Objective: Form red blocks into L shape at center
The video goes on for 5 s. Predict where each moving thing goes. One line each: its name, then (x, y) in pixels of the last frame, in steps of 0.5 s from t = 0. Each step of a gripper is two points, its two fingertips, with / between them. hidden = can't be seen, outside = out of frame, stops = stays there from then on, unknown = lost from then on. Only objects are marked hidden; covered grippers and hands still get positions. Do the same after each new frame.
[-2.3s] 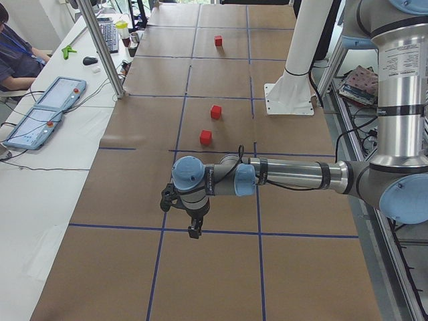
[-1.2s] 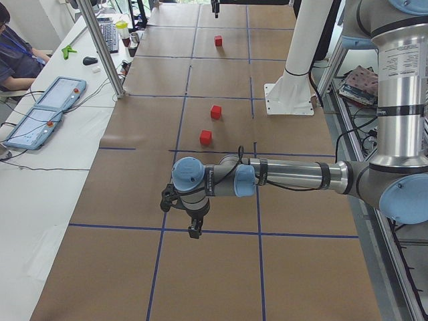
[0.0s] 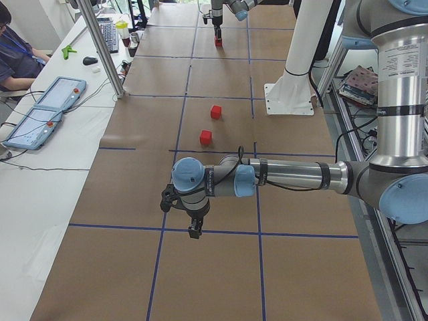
red block: (218, 41) (217, 40) (215, 39) (213, 56) (211, 72) (212, 81) (214, 88) (217, 94) stops
robot's right gripper: (220, 45)/(217, 39) (220, 47)/(218, 41) (217, 47)/(216, 43) (211, 58)/(210, 54) (211, 77)/(211, 72) (213, 93)/(214, 89) (217, 99)/(218, 94) (217, 100)/(218, 95) (217, 101)/(218, 95) (216, 101)/(217, 93) (208, 92)/(209, 84)

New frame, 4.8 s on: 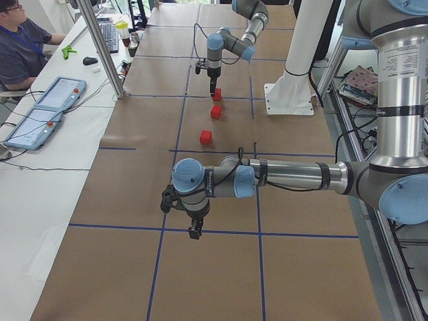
robot's left gripper: (199, 233)/(205, 210) (197, 228)/(204, 205) (181, 214)/(191, 193) (170, 196)/(182, 176) (175, 167)/(185, 150) (195, 132)/(203, 118) (209, 117)/(214, 104) (213, 114)/(216, 102) (213, 117)/(216, 106) (215, 118)/(217, 109) (213, 114)/(214, 108)
robot's right gripper: (212, 97)/(214, 88) (196, 78)/(198, 70) (185, 51)/(185, 44) (199, 27)/(196, 21) (222, 11)/(219, 5) (228, 5)/outside stops

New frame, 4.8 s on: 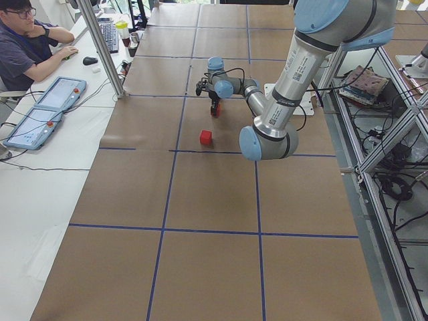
red block: (215, 110) (208, 105) (203, 99) (201, 94) (203, 94) (204, 93) stops
robot's left gripper: (214, 115)/(216, 109) (207, 111)/(209, 105) (200, 104)/(200, 98) (202, 100)/(203, 94) (205, 99)/(205, 93) stops

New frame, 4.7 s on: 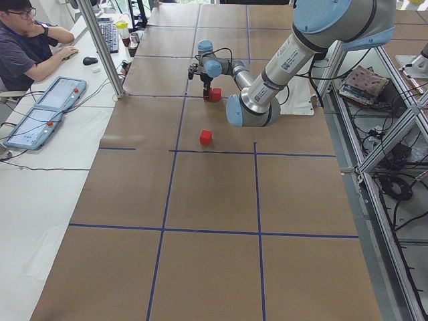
robot's left gripper: (207, 99)/(208, 94) (207, 99)/(208, 94) (208, 99)/(208, 94) (208, 99)/(208, 94) (208, 99)/(208, 93) (208, 99)/(209, 93) (208, 96)/(210, 87) (206, 98)/(209, 88) (199, 118)/(206, 107) (196, 130)/(203, 119) (199, 138)/(204, 127)

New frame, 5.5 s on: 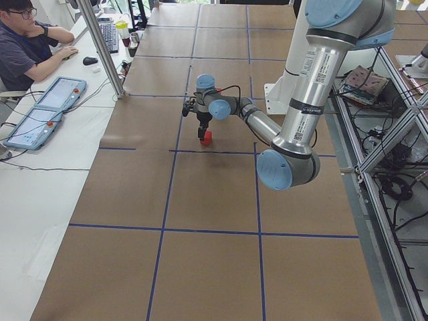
red block: (206, 138) (206, 138) (206, 135) (205, 130) (204, 125) (201, 116) (201, 109) (203, 104) (205, 100) stops
robot's left gripper: (202, 140)/(206, 128) (201, 140)/(205, 129) (201, 143)/(205, 131) (203, 143)/(206, 135) (203, 136)/(204, 128) (201, 122)/(196, 116) (210, 111)/(201, 107) (210, 104)/(202, 103) stops

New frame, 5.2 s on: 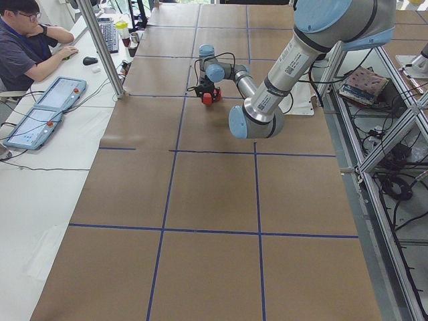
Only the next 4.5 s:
robot's left gripper: (212, 103)/(203, 103) (212, 103)/(203, 103) (212, 104)/(203, 103) (211, 105)/(202, 104) (214, 103)/(200, 102) (218, 97)/(204, 94) (221, 102)/(209, 94) (206, 133)/(204, 119) (191, 180)/(198, 163) (199, 229)/(206, 206)

